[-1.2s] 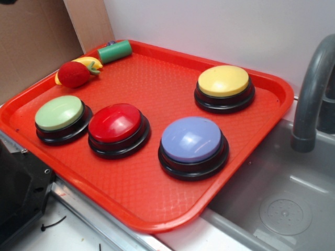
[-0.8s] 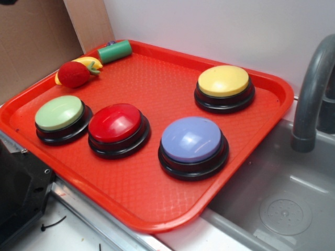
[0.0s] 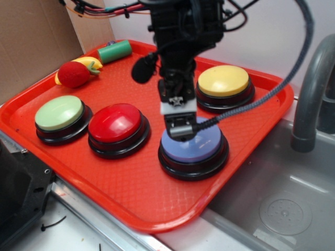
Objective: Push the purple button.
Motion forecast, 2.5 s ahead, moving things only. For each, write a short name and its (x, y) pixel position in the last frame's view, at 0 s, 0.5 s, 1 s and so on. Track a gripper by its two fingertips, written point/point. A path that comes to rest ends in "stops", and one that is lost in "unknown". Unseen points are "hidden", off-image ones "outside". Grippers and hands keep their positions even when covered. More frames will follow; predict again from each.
robot's right gripper: (180, 79)/(185, 119) (191, 110)/(195, 143) (199, 121)/(205, 154) (195, 123)/(197, 155) (183, 113)/(187, 144) (171, 86)/(177, 116)

